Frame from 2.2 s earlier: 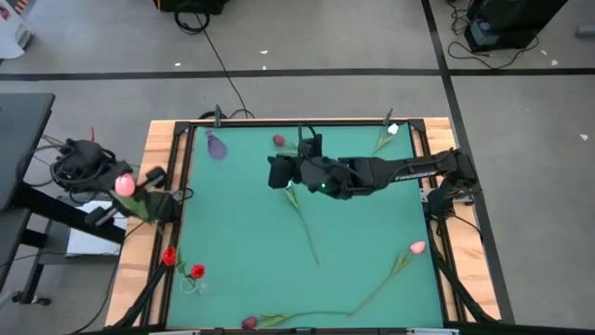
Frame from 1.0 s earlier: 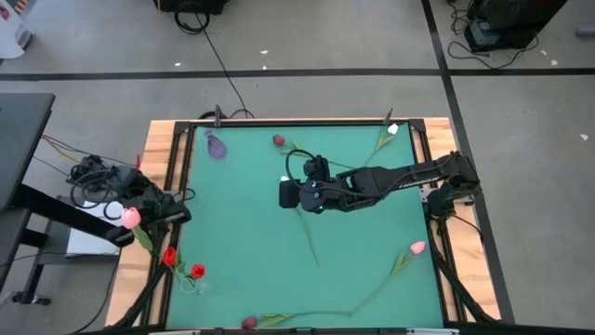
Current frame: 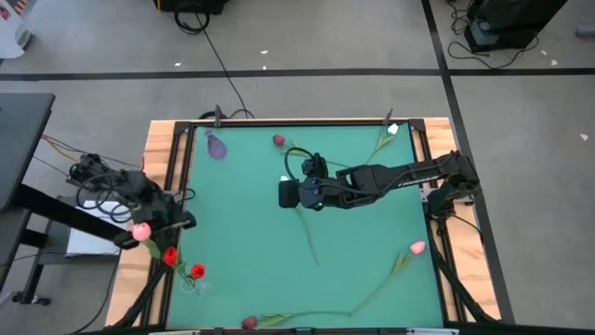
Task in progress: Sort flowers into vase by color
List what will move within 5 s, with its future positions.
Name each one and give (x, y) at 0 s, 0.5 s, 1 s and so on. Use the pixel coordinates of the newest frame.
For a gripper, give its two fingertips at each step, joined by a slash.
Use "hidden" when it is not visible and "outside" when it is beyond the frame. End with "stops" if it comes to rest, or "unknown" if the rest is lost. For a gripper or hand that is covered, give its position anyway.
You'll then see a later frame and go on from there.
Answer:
pink tulip: (150, 243) (168, 257) stops
pink tulip: (398, 267) (398, 267) (398, 267) (398, 267) (398, 267) (398, 267) (398, 267) (393, 263) stops
robot's left gripper: (162, 264)/(161, 264) (170, 271)/(151, 275) (170, 252)/(149, 261) (178, 222)/(164, 235) (204, 206)/(199, 220) (227, 193)/(227, 206) (244, 189)/(246, 200) (247, 186)/(250, 196) (250, 181)/(253, 192) stops
robot's right gripper: (283, 188)/(292, 187) (282, 187)/(291, 186) (294, 197)/(303, 197) (343, 230)/(354, 230) (365, 273)/(376, 275) (395, 280)/(406, 281) (389, 282)/(400, 283) (376, 268)/(385, 267) (399, 256)/(398, 245) (389, 261)/(385, 251) (391, 261)/(387, 254)

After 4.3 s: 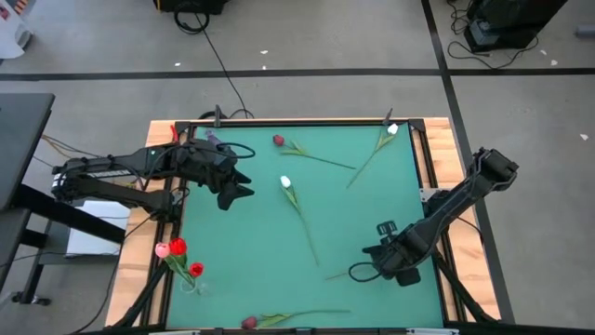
pink tulip: (389, 258) (390, 259) (391, 260) (400, 288) (329, 238) (321, 219) (312, 200) (308, 193) (303, 190) (282, 173) (262, 157)
robot's left gripper: (251, 181)/(254, 192) (251, 181)/(254, 190) (251, 182)/(254, 189) (255, 181)/(255, 191) (262, 186)/(259, 199) (269, 180)/(266, 194) (290, 185)/(286, 203) (300, 184)/(298, 198) (297, 192)/(297, 193) (293, 196)/(293, 196) (266, 170)/(266, 171)
robot's right gripper: (392, 263)/(388, 253) (392, 260)/(388, 251) (391, 263)/(390, 261) (382, 287)/(382, 287) (316, 233)/(317, 234) (303, 205)/(304, 207) (303, 196)/(304, 197) (295, 194)/(297, 196) (296, 192)/(298, 195) (290, 178)/(297, 191) (292, 176)/(288, 181)

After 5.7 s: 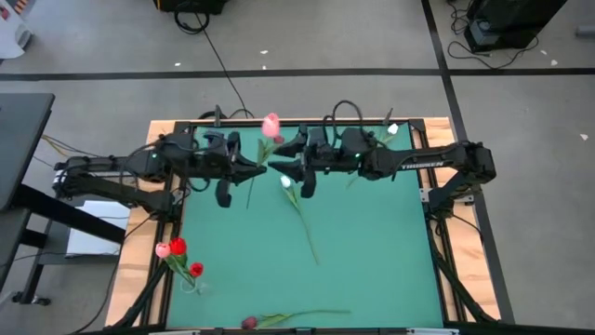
pink tulip: (265, 143) (264, 149) (264, 155) (249, 164) (176, 191) (137, 209) (145, 214) (154, 219) (157, 221) (157, 224) (160, 234)
red tulip: (180, 256) (180, 256) (180, 256) (180, 256) (180, 256) (178, 256) (172, 257) (167, 257) stops
robot's left gripper: (266, 169)/(266, 170) (272, 172)/(272, 173) (270, 177)/(270, 184) (271, 178)/(271, 179) (212, 208)/(212, 208) (143, 233)/(143, 233) (173, 218)/(173, 219) (171, 237)/(171, 237) (172, 245)/(172, 245) (169, 247)/(169, 247) (173, 252)/(172, 252)
robot's right gripper: (268, 165)/(267, 152) (262, 163)/(262, 160) (264, 172)/(264, 171) (262, 175)/(262, 172) (256, 153)/(262, 147) (245, 175)/(252, 173) (244, 192)/(251, 191) (246, 201)/(253, 200) (245, 202)/(252, 200) (243, 199)/(249, 197) (240, 193)/(246, 192)

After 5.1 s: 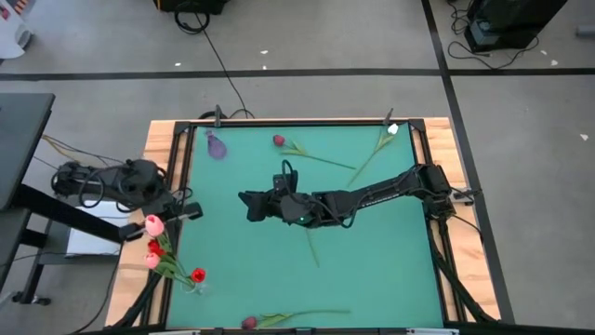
pink tulip: (161, 236) (167, 246) (173, 246) (173, 251) stops
white tulip: (297, 207) (297, 207) (297, 207) (297, 207) (297, 207) (297, 207) (297, 207) (292, 201) (273, 170) (264, 144) (262, 139)
robot's left gripper: (173, 255)/(172, 255) (178, 257)/(167, 261) (184, 244)/(164, 254) (195, 200)/(182, 218) (227, 167)/(232, 180) (242, 168)/(249, 178) (245, 167)/(252, 175) (244, 170)/(251, 178) (243, 171)/(250, 178) (263, 146)/(266, 155) (263, 137)/(264, 142)
robot's right gripper: (239, 193)/(246, 192) (237, 197)/(244, 195) (244, 195)/(252, 194) (281, 183)/(290, 182) (299, 180)/(307, 175) (295, 198)/(302, 193) (293, 206)/(298, 200) (298, 206)/(300, 204) (278, 176)/(278, 176) (267, 157)/(267, 157) (265, 152)/(265, 152)

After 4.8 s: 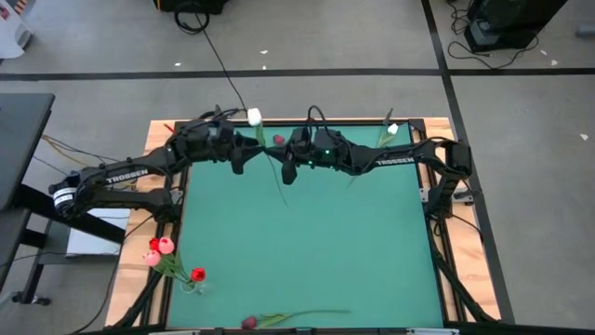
white tulip: (262, 139) (261, 140) (259, 138) (258, 136) (240, 122) (201, 88) (194, 81) (192, 78) stops
purple vase: hidden (216, 146) (216, 146) (216, 146) (216, 146) (216, 146) (216, 146) (216, 146) (216, 146) (213, 151) (207, 169)
robot's left gripper: (262, 141)/(265, 147) (264, 139)/(264, 143) (260, 132)/(260, 133) (258, 139)/(258, 139) (241, 126)/(242, 126) (204, 94)/(204, 94) (194, 82)/(195, 82) (194, 82)/(195, 83) (191, 82)/(192, 83) (195, 85)/(196, 86) (194, 79)/(195, 79)
robot's right gripper: (265, 152)/(265, 152) (264, 152)/(264, 152) (267, 173)/(269, 165) (270, 180)/(269, 180) (271, 178)/(272, 174) (276, 180)/(277, 175) (276, 175)/(278, 171) stops

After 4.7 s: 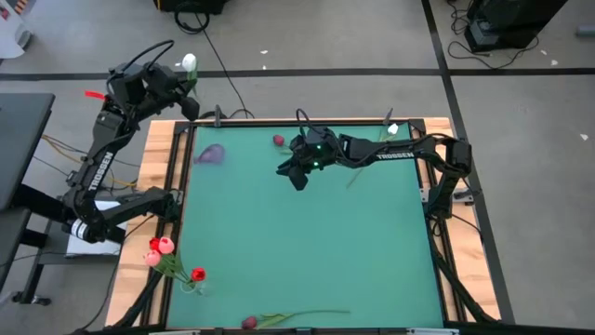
white tulip: (192, 76) (199, 81) (232, 110) (259, 155) (265, 180) (267, 194) stops
purple vase: (211, 154) (205, 176) (205, 176) (205, 176) (205, 176) (205, 176) (205, 176) (205, 176) (207, 175) (211, 174) (215, 167)
robot's left gripper: (194, 80)/(195, 80) (198, 82)/(199, 83) (236, 115)/(237, 115) (260, 155)/(261, 156) (266, 178)/(268, 183) (240, 180)/(246, 188) (203, 185)/(213, 193) (194, 187)/(205, 193) (195, 191)/(204, 195) (196, 190)/(201, 193) (191, 180)/(195, 185)
robot's right gripper: (277, 173)/(278, 169) (277, 172)/(278, 168) (278, 169)/(280, 166) (284, 187)/(288, 185) (291, 207)/(294, 204) (296, 219)/(300, 215) (304, 217)/(307, 212) (307, 216)/(310, 211) (307, 215)/(311, 211) (308, 218)/(311, 213) (306, 223)/(309, 218)

